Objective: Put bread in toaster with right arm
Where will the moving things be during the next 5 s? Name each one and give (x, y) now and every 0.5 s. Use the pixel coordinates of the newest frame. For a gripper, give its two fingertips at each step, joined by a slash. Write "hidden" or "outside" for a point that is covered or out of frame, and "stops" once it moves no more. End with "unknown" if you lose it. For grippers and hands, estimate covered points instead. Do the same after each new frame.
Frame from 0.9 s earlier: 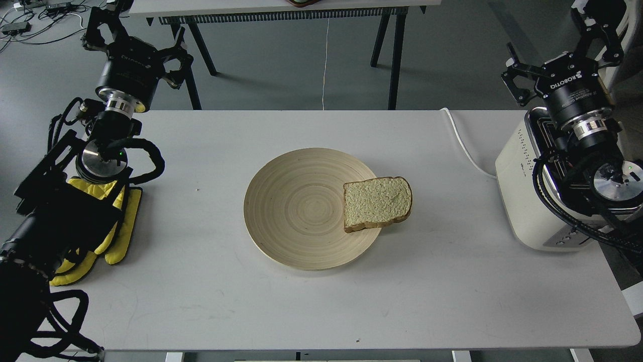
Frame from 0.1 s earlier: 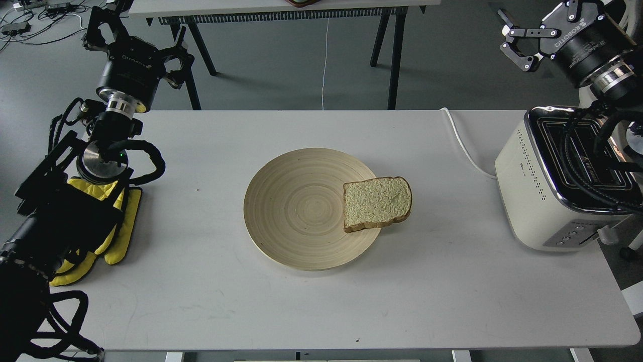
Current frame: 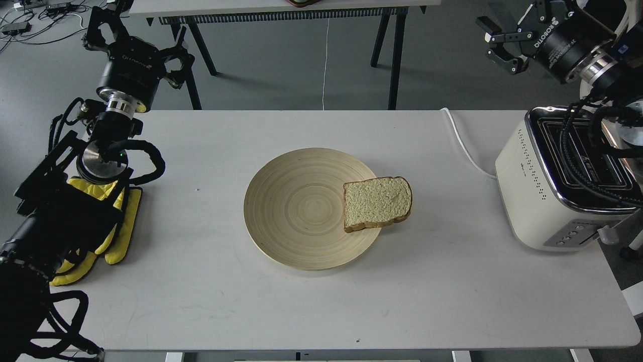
slice of bread: (377, 203) (377, 203) (377, 203) (377, 203) (377, 203) (377, 201) (395, 188) (453, 114) (535, 80) (593, 67) (607, 111)
robot's right gripper: outside/(477, 19) (414, 64)/(432, 92) (397, 140)/(423, 158) (396, 172)/(420, 186) (396, 183)/(410, 192) (403, 191)/(403, 191) (415, 177)/(415, 177) (476, 100)/(476, 100) (573, 57)/(573, 57) (637, 26)/(637, 26) outside

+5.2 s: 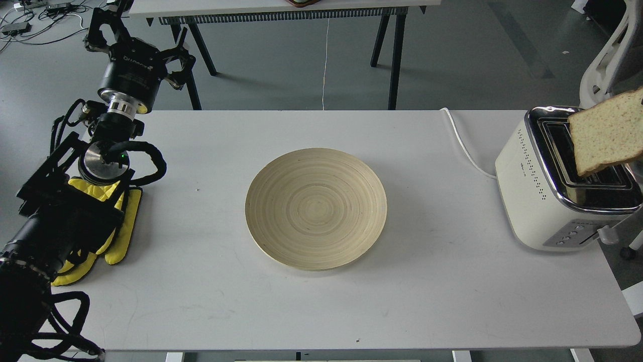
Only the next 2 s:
slice of bread: (613, 131) (599, 141) (582, 146) (574, 147) (574, 147)
robot's right gripper: outside (621, 117)/(623, 117) (593, 113)/outside outside/(575, 32) outside

